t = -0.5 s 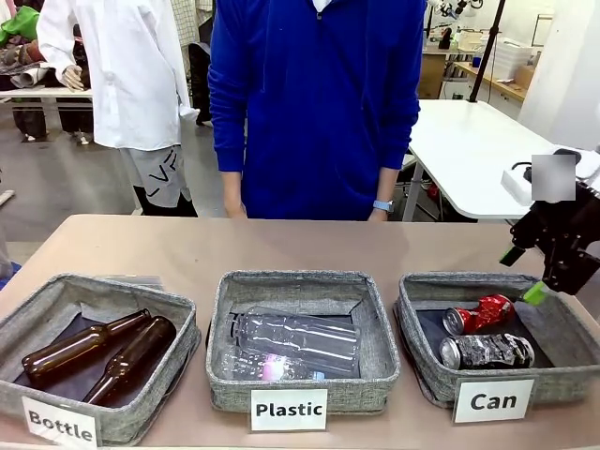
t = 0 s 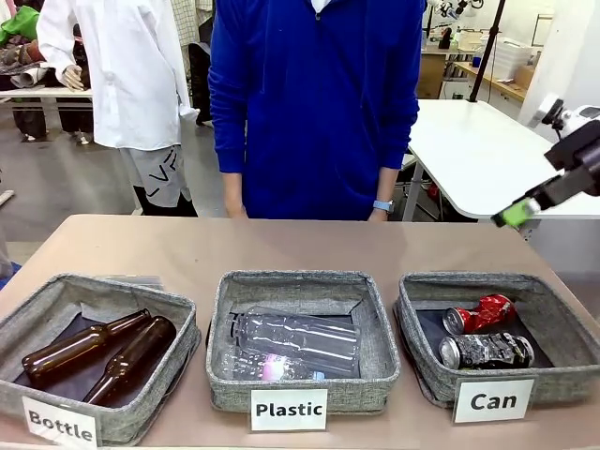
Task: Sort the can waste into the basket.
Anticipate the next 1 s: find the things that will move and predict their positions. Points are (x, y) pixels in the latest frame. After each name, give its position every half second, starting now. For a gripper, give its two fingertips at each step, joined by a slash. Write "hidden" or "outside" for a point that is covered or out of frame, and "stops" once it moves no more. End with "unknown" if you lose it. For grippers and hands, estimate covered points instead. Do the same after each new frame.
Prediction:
robot's right gripper: (495, 226)/(504, 224) (497, 210)/(505, 181) (496, 205)/(504, 180)

